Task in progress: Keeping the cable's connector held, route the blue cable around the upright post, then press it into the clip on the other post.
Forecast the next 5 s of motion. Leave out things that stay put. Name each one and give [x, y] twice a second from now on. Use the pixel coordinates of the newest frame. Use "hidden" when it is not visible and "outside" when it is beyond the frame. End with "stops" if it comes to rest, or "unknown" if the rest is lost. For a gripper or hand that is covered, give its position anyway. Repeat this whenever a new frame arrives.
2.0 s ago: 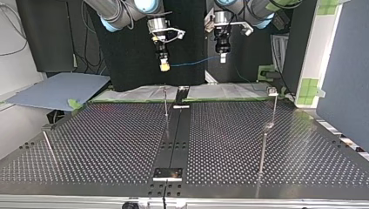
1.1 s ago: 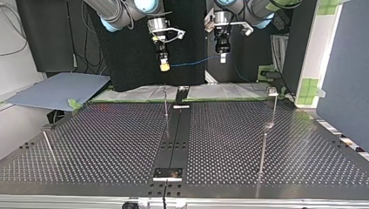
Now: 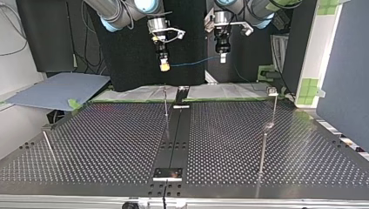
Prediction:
blue cable: [214, 58] [214, 58] [214, 58] [214, 58] [214, 58] [215, 57] [215, 57] [215, 57] [215, 57] [220, 61] [224, 73]
robot's left gripper: [222, 60] [222, 60] [222, 60] [222, 60] [222, 60] [223, 59] [223, 59] [223, 59] [224, 60] [229, 64] [236, 75]
robot's right gripper: [165, 66] [165, 66] [165, 66] [165, 66] [165, 66] [165, 67] [165, 67] [165, 60] [165, 59] [171, 70] [173, 86]

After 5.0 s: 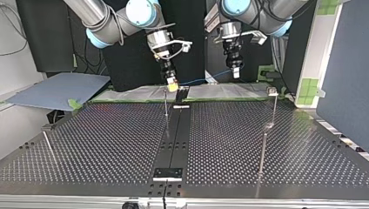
blue cable: [224, 73] [231, 88] [237, 100] [244, 108] [251, 115] [252, 120] [249, 123] [246, 126] [244, 126] [241, 126] [239, 125]
robot's left gripper: [236, 75] [248, 93] [269, 109] [285, 129] [306, 152] [308, 161] [314, 161] [286, 157] [275, 155] [273, 151] [262, 145]
robot's right gripper: [173, 86] [175, 97] [180, 108] [183, 124] [189, 136] [188, 143] [189, 144] [189, 137] [192, 127] [193, 118] [191, 108]

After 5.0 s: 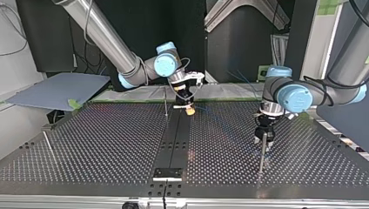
blue cable: [239, 125] [236, 121] [233, 118] [230, 116] [227, 115] [226, 115] [225, 115] [224, 114] stops
robot's left gripper: [262, 145] [259, 143] [259, 143] [259, 143] [259, 143] [259, 143] [260, 143] [261, 143] [264, 143] [264, 140] [262, 138]
robot's right gripper: [191, 108] [187, 93] [184, 82] [178, 73] [169, 72] [162, 69] [156, 70] [153, 72] [149, 66] [147, 56] [147, 59]

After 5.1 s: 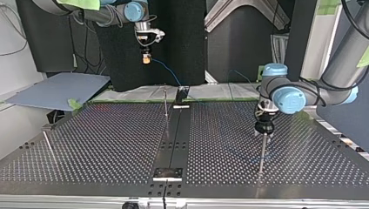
robot's left gripper: [263, 136] [268, 127] [274, 125] [274, 120] [269, 120] [271, 118] [271, 112] [278, 108] [285, 121] [284, 132] [277, 125]

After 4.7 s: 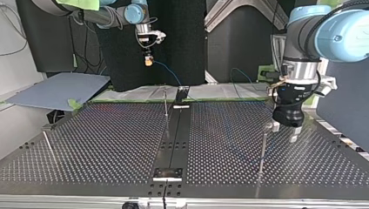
robot's left gripper: [285, 134] [272, 122] [272, 128] [272, 128] [279, 127] [272, 128] [247, 135] [230, 133] [232, 135] [228, 140] [231, 145]

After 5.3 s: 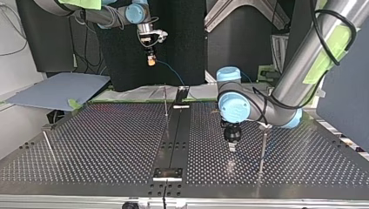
robot's left gripper: [233, 144] [229, 140] [228, 131] [228, 121] [219, 109] [211, 105] [202, 101] [193, 93] [187, 82] [181, 72] [173, 71]

